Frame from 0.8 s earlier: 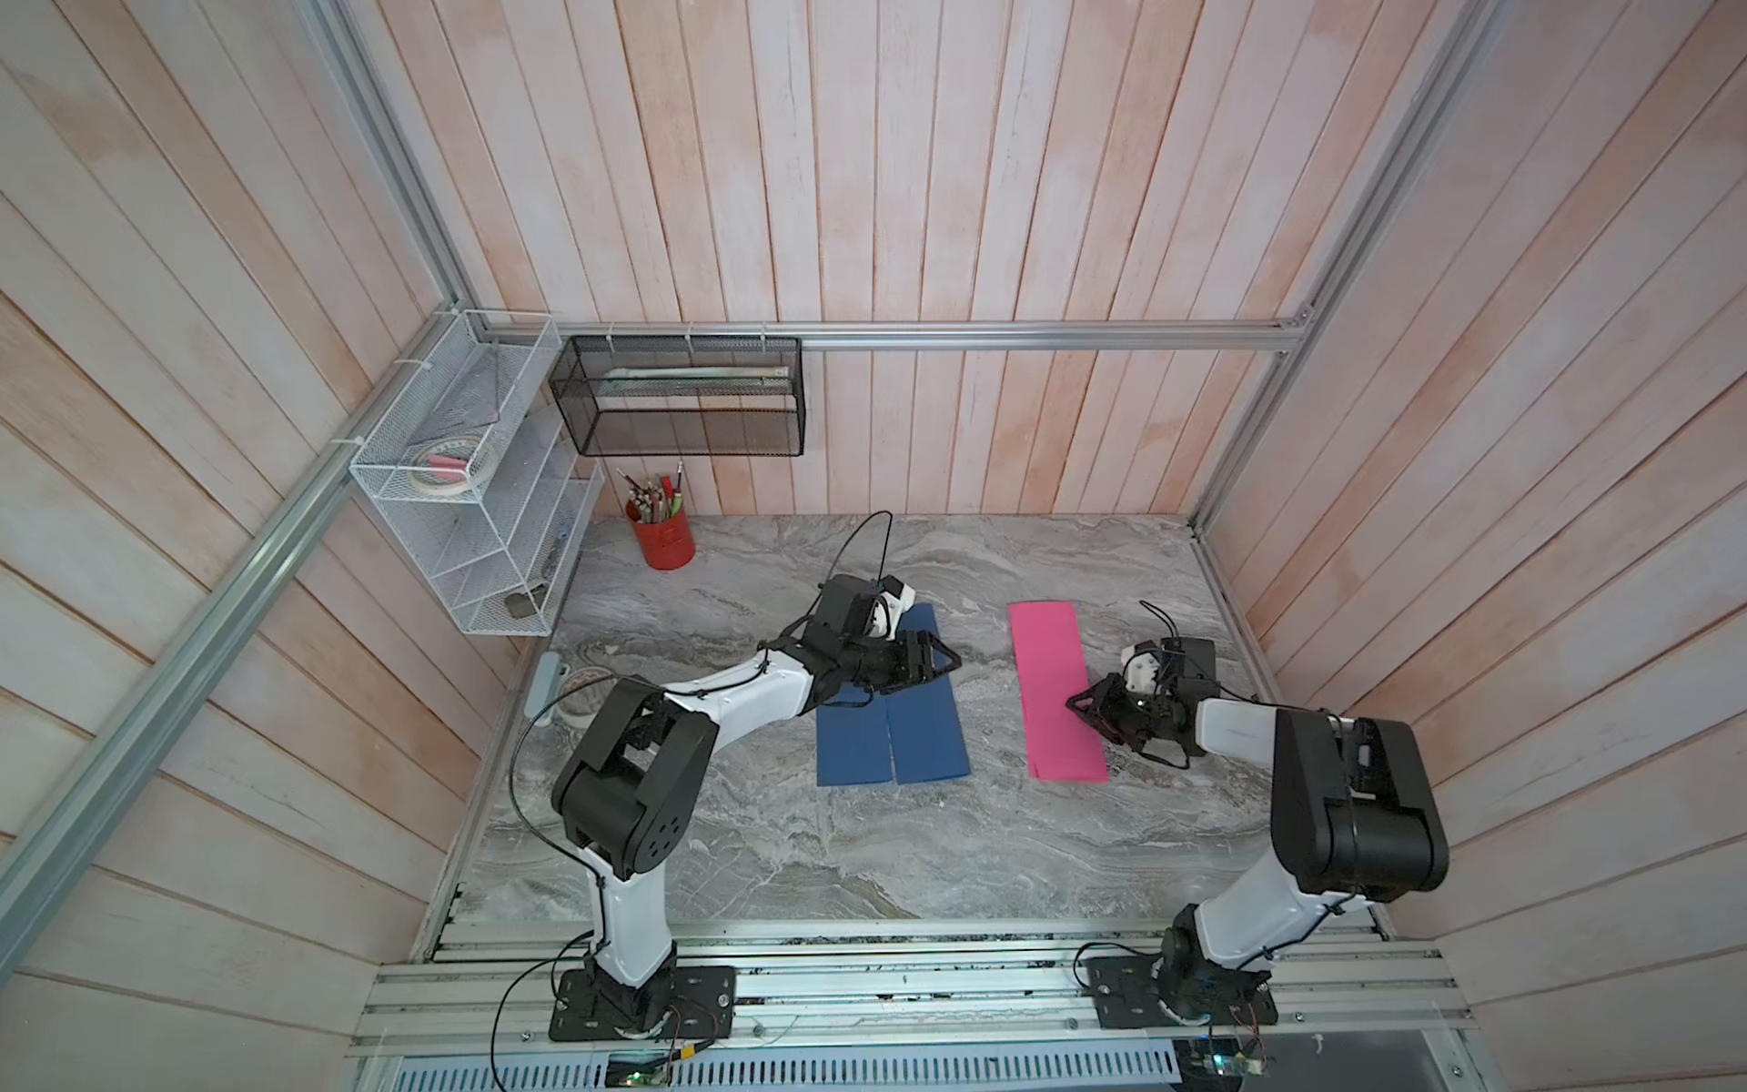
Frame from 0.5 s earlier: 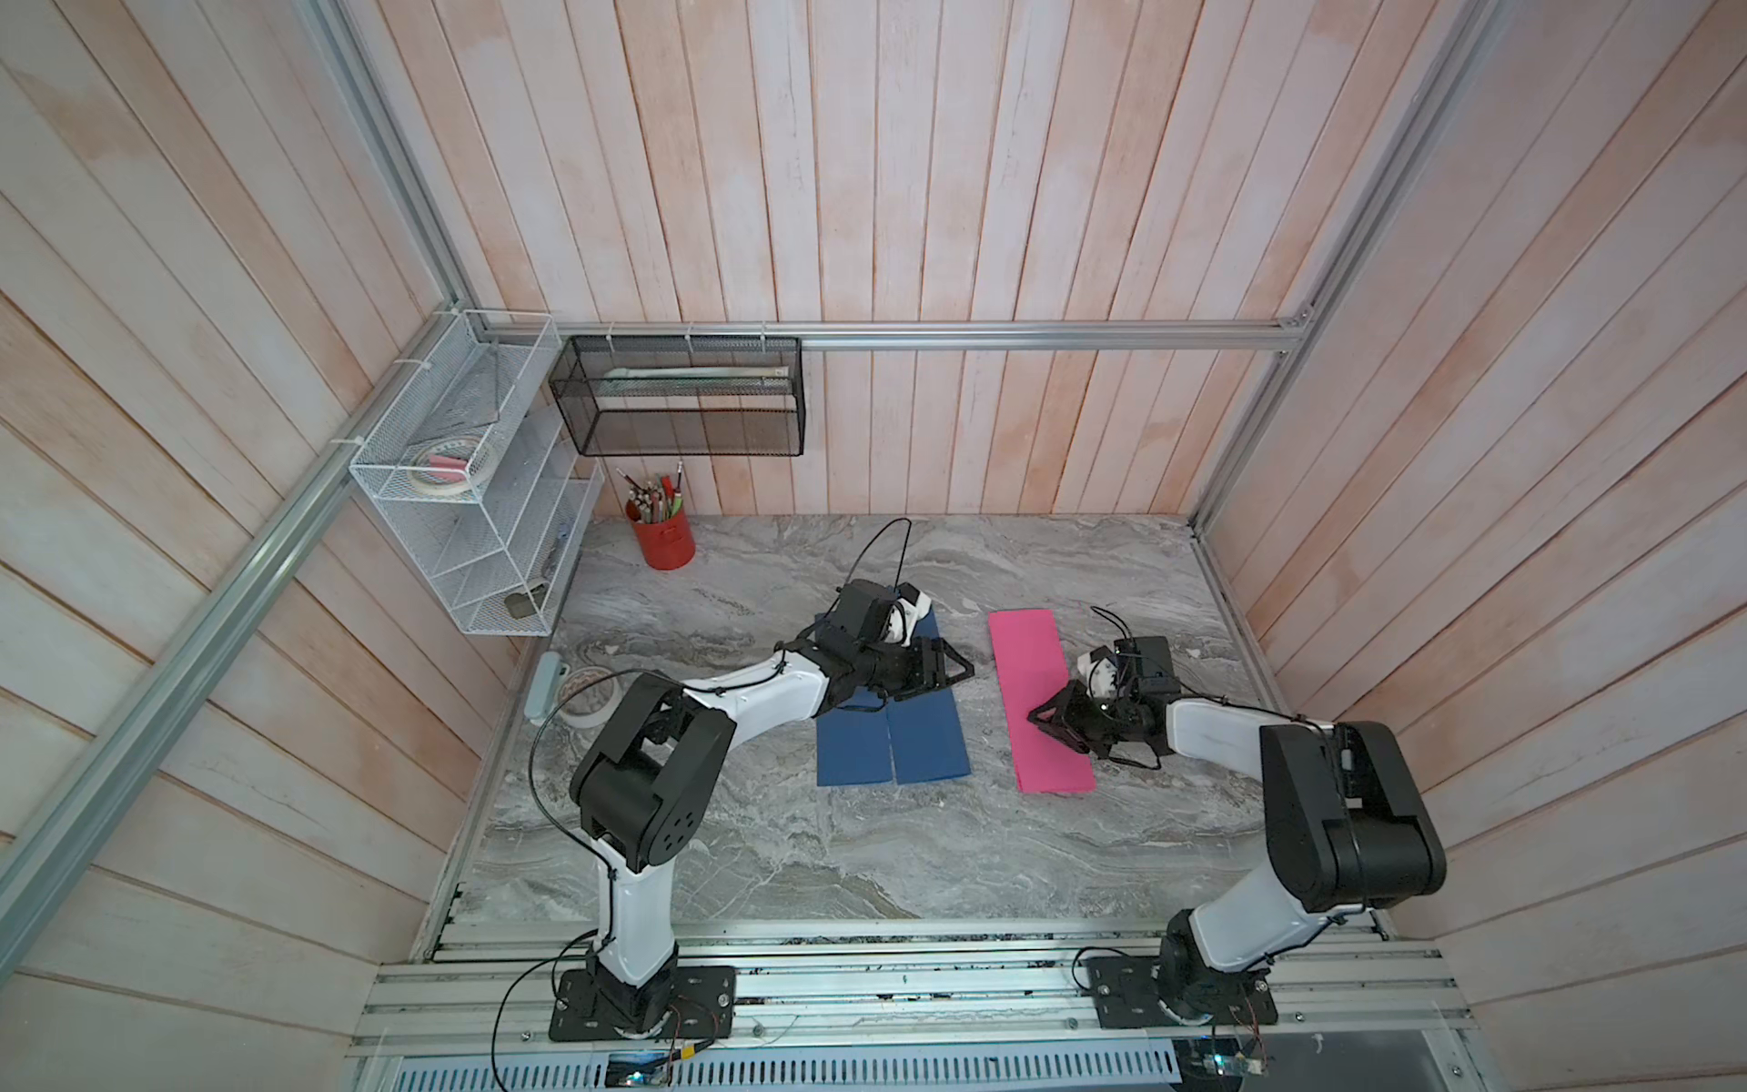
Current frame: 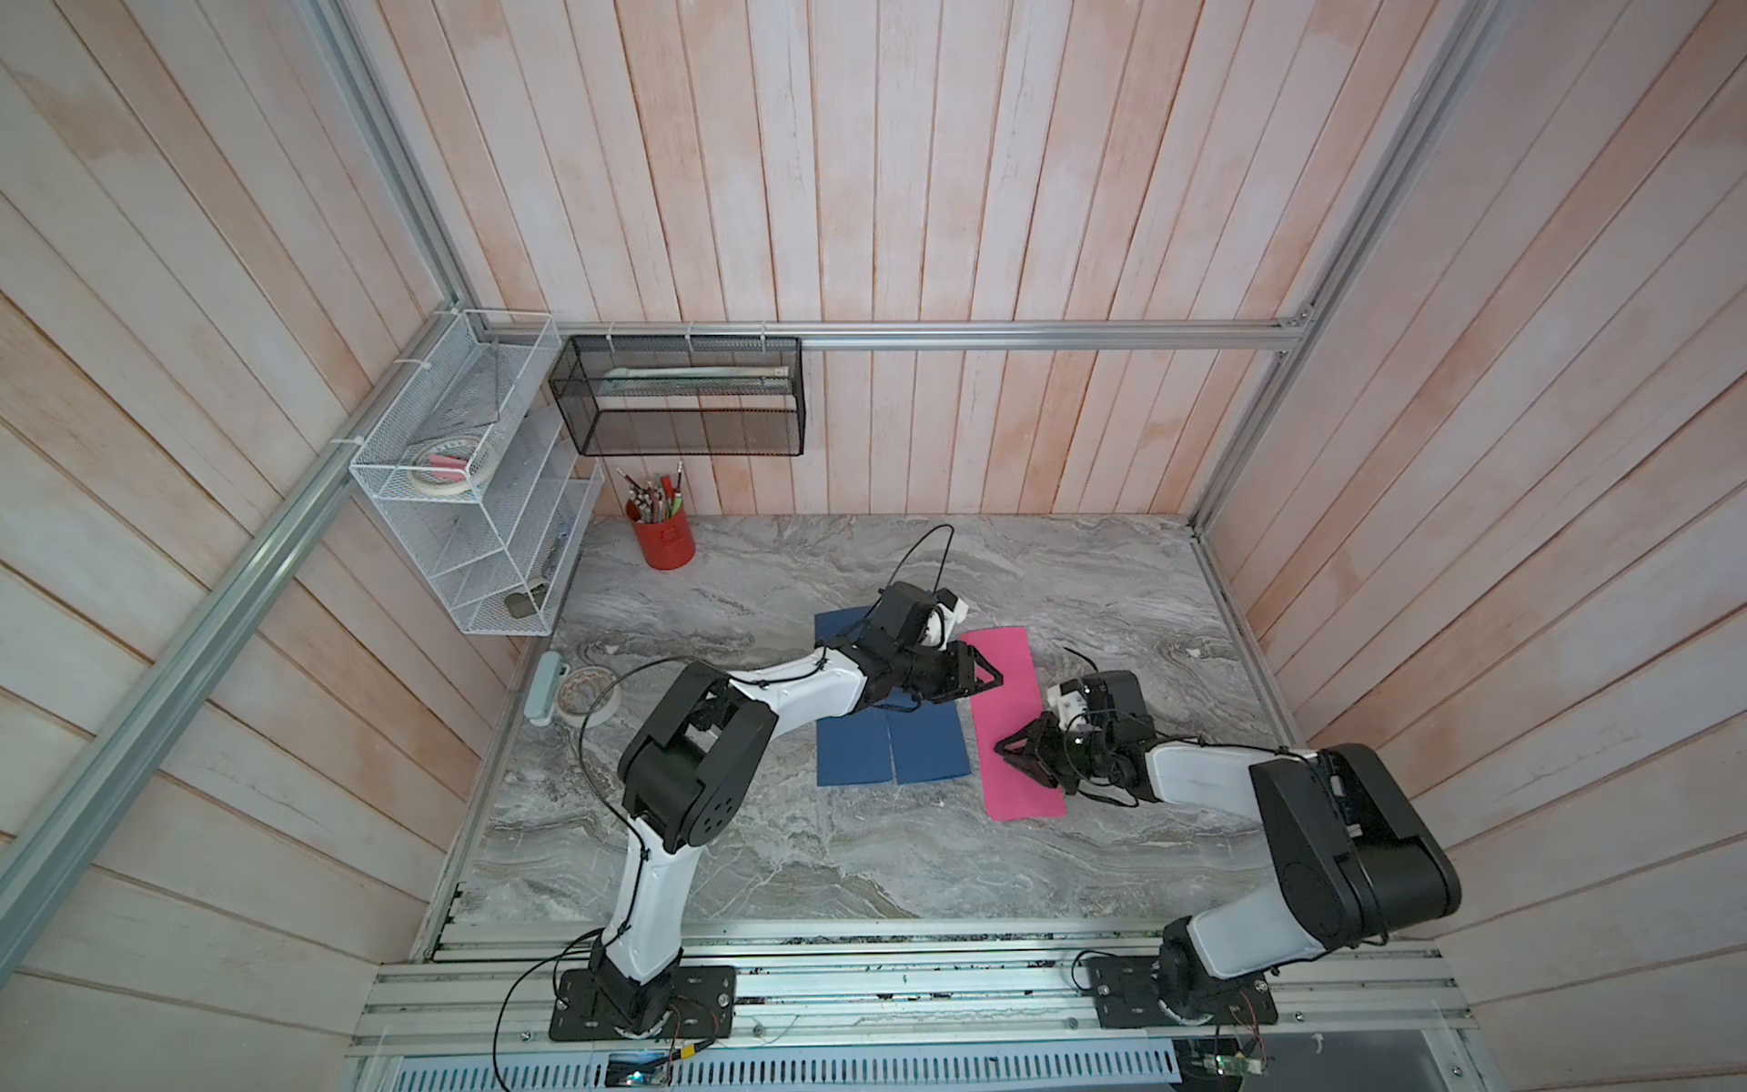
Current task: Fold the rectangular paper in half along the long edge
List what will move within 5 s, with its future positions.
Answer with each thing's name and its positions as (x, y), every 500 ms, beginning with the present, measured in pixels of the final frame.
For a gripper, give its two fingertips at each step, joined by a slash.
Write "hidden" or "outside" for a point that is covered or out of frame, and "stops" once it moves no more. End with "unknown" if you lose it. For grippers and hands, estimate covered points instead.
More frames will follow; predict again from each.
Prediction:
robot's left gripper: (984, 684)/(1002, 679) (986, 714)/(989, 713) (990, 713)/(990, 713) (990, 713)/(990, 713) (990, 713)/(990, 713) (988, 714)/(989, 714) (988, 716)/(988, 716) (988, 716)/(988, 715) (988, 716)/(988, 716) (987, 715)/(987, 715) (956, 707)/(956, 707)
robot's right gripper: (997, 747)/(1005, 756) (994, 751)/(1001, 761) (1057, 640)/(1069, 654) (1020, 649)/(1033, 663) (1003, 654)/(1005, 656) (1001, 670)/(1009, 680) (1008, 717)/(1011, 720) (999, 753)/(1007, 761) (1008, 772)/(1016, 781) (1012, 795)/(1013, 796) (1005, 792)/(1005, 792)

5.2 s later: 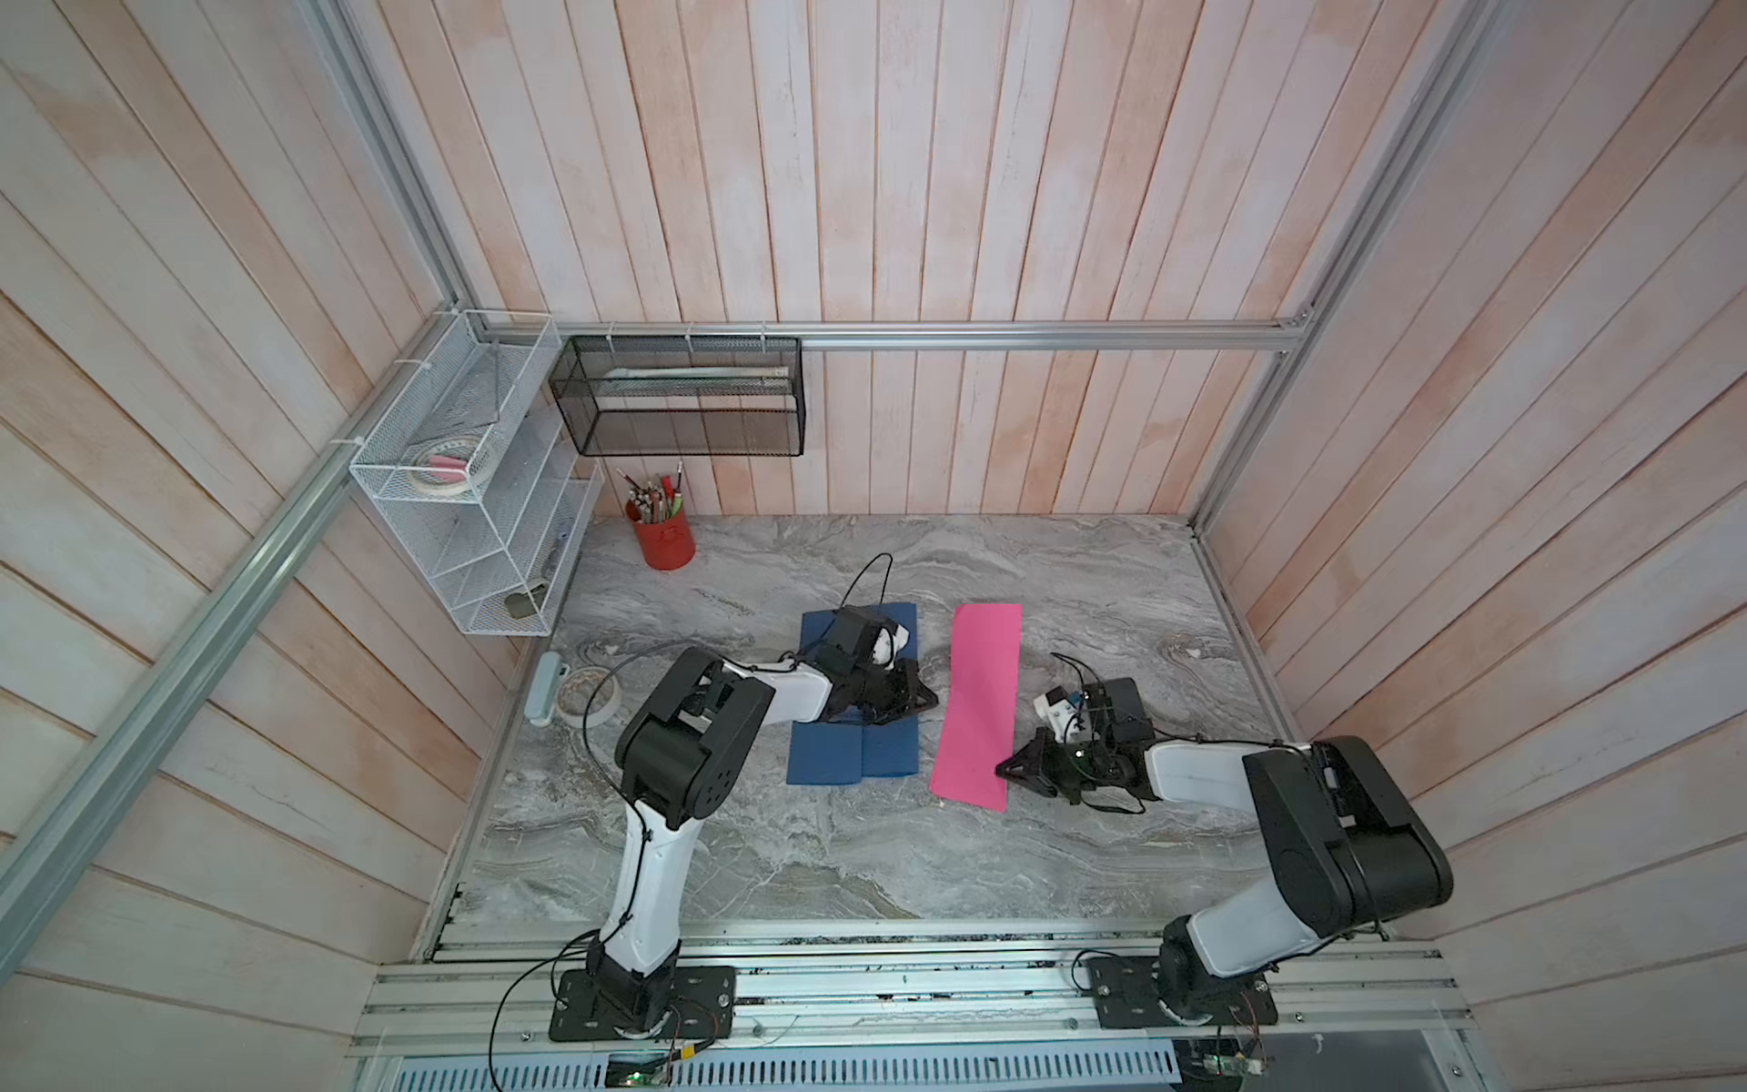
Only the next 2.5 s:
robot's left gripper: (938, 700)/(939, 700) (923, 627)/(942, 619) (698, 660)/(756, 642) (624, 647)/(692, 636) (627, 683)/(692, 674) (649, 655)/(713, 657)
robot's right gripper: (998, 770)/(998, 770) (1026, 736)/(1046, 750) (1107, 652)/(1160, 677) (1148, 668)/(1215, 690) (1127, 674)/(1193, 687) (1123, 657)/(1190, 666)

